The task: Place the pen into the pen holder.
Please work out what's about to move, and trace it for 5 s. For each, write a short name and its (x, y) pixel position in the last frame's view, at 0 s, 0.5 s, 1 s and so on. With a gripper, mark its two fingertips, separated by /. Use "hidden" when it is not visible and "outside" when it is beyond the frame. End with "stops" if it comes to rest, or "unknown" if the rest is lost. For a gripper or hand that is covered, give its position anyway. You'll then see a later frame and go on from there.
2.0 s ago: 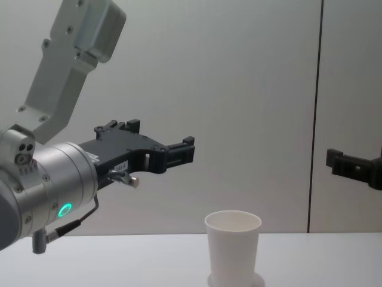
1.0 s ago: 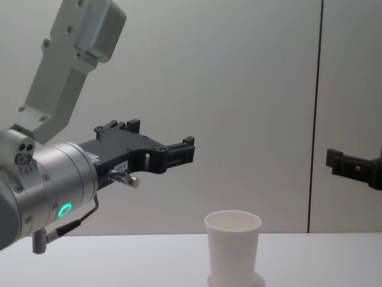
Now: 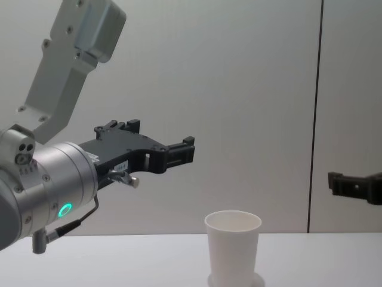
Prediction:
right gripper: (331, 179)/(381, 176) (339, 204)/(381, 200) (346, 229)/(381, 225) (346, 249)/(381, 245) (338, 265)/(381, 263) (337, 273)/(381, 272) (335, 280)/(378, 279) (332, 285)/(373, 285) outside outside outside

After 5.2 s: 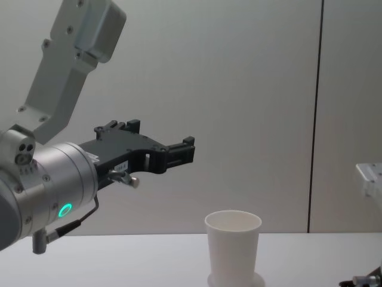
black marker with red ends: hidden hidden (362, 274) (344, 228) (317, 180) (291, 150) (271, 146) (255, 154) (244, 162) (237, 169) (227, 204)
right gripper: outside outside (335, 239)/(344, 237) (321, 194)/(330, 191) (300, 147)/(310, 145) (279, 118)/(292, 114) (261, 115)/(275, 110) (245, 123)/(259, 119) (234, 131)/(247, 126) (227, 138)/(241, 134) (222, 144)/(241, 141)

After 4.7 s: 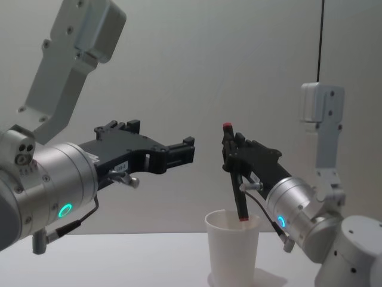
black marker with red ends: (236, 172) (221, 226) (222, 230) (222, 235) (225, 236) stops
left gripper: (135, 124)/(190, 142) (135, 124)/(190, 142) (135, 124)/(190, 142) (135, 124)/(190, 142) (135, 124)/(190, 142) (135, 124)/(190, 142) (135, 124)/(190, 142) (134, 125)/(189, 143) (132, 129)/(187, 146) (129, 132)/(185, 149) (126, 144)/(182, 159)
right gripper: (225, 141)/(239, 138) (220, 145)/(242, 144) (222, 148)/(253, 147) (225, 150)/(264, 149) (246, 149)/(289, 149) (278, 148)/(324, 148) (313, 157)/(360, 156) (340, 172)/(381, 171) (351, 181)/(381, 180) (361, 189)/(381, 188) (370, 196)/(381, 195)

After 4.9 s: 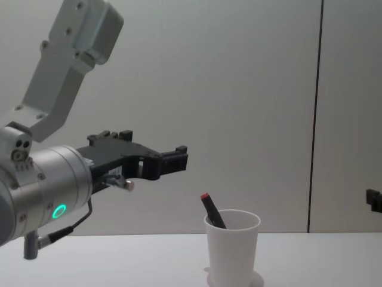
left gripper: (127, 135)/(183, 151) (122, 178)/(179, 189) (117, 220)/(175, 228) (113, 246)/(173, 251) outside outside outside outside outside outside outside

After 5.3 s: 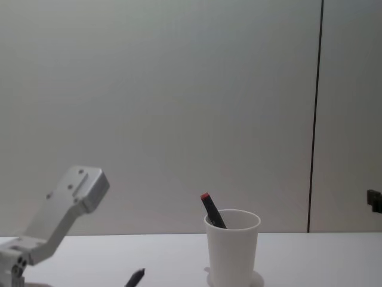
black and clear click pen: (130, 286) (131, 251) (166, 224) (200, 197) (234, 176) (267, 177) (291, 177) (303, 178) stops
left gripper: outside (116, 259)/(127, 263) (149, 234)/(159, 238) (181, 208)/(191, 214) (213, 189)/(223, 194) (243, 190)/(254, 197) (265, 192)/(277, 199) (276, 194)/(288, 200) (277, 194)/(289, 201) stops
right gripper: (370, 197)/(381, 196) (370, 197)/(381, 196) (370, 197)/(381, 196) (370, 197)/(381, 196) (370, 197)/(381, 196) (370, 197)/(381, 196) (370, 197)/(381, 196) (370, 197)/(381, 196) (370, 196)/(381, 199) (369, 195)/(381, 203) (366, 195)/(381, 209)

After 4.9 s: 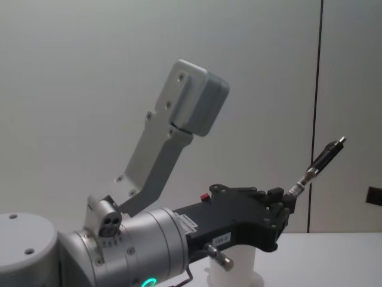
left gripper: (279, 194)/(291, 201) (279, 194)/(291, 201) (279, 194)/(291, 201) (279, 194)/(291, 201) (279, 194)/(291, 201) (279, 194)/(291, 201) (279, 194)/(291, 201) (279, 194)/(291, 201) (279, 194)/(291, 201) (279, 194)/(291, 201) (275, 191)/(300, 204)
right gripper: (369, 195)/(381, 206) (356, 195)/(381, 218) (343, 175)/(370, 205) (330, 154)/(359, 191) (315, 152)/(346, 190) (302, 153)/(336, 192) (302, 148)/(335, 187) (301, 144)/(333, 182) (304, 144)/(329, 175) (312, 153)/(322, 166) (314, 154)/(322, 164)

